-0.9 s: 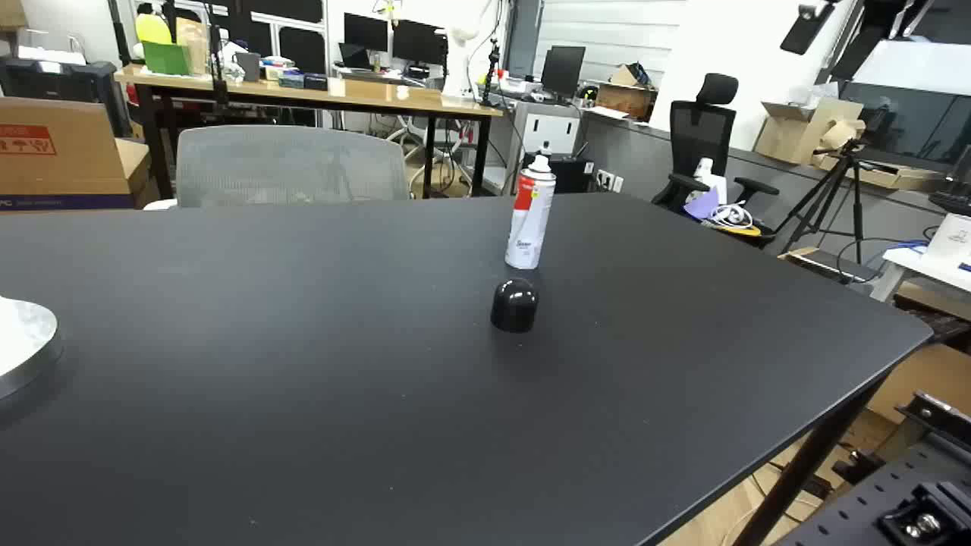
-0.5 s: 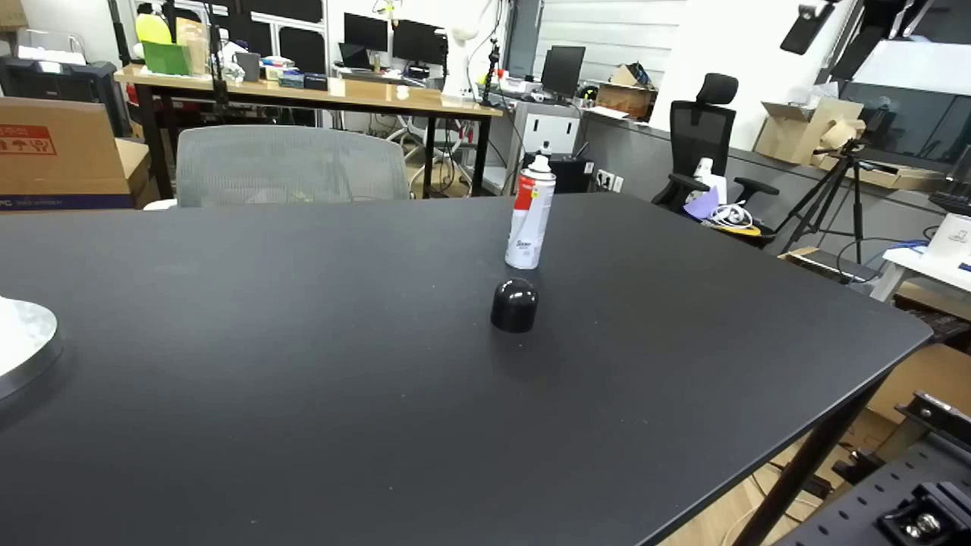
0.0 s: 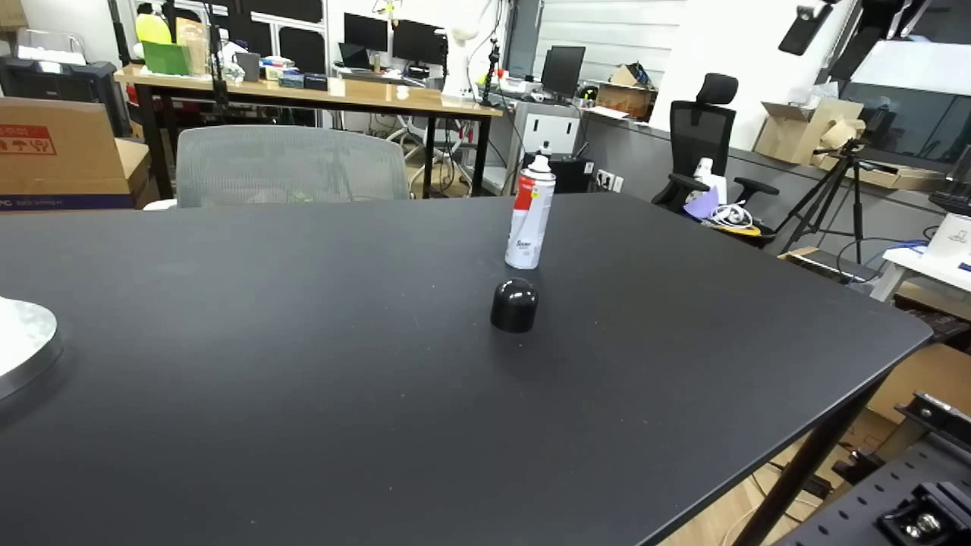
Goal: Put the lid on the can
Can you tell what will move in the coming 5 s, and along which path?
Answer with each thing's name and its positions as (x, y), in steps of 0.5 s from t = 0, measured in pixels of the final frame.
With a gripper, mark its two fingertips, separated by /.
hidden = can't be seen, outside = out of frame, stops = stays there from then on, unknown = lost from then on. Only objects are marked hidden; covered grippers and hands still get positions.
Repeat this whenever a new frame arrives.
black plastic lid: (514, 306) (514, 306) (514, 306) (514, 306) (514, 306) (514, 306) (514, 306) (514, 306) (502, 299) (486, 228) (501, 154)
black robot gripper: (790, 50)/(839, 77) (692, 105)/(741, 113) (613, 162)/(659, 157) (576, 197)/(623, 189) (546, 236)/(593, 219) (514, 269)/(556, 248) (511, 286)/(543, 266) (508, 302)/(531, 285) (494, 302)/(515, 286) (477, 231)/(498, 218) (492, 153)/(513, 146)

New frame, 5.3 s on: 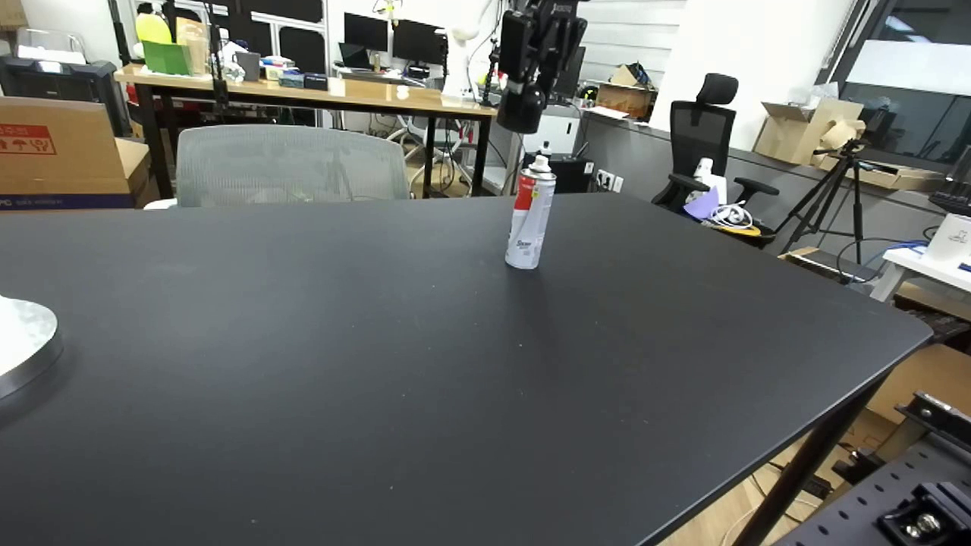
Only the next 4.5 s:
black plastic lid: (520, 111) (543, 113) (546, 125) (539, 143) (538, 150) (540, 151) (539, 156) (532, 159) stops
black robot gripper: (511, 108)/(532, 105) (533, 110)/(556, 109) (536, 122)/(560, 122) (529, 140)/(554, 140) (528, 146)/(553, 147) (529, 147)/(555, 148) (528, 151)/(554, 153) (522, 149)/(565, 153) (526, 140)/(570, 141) (529, 135)/(572, 133)

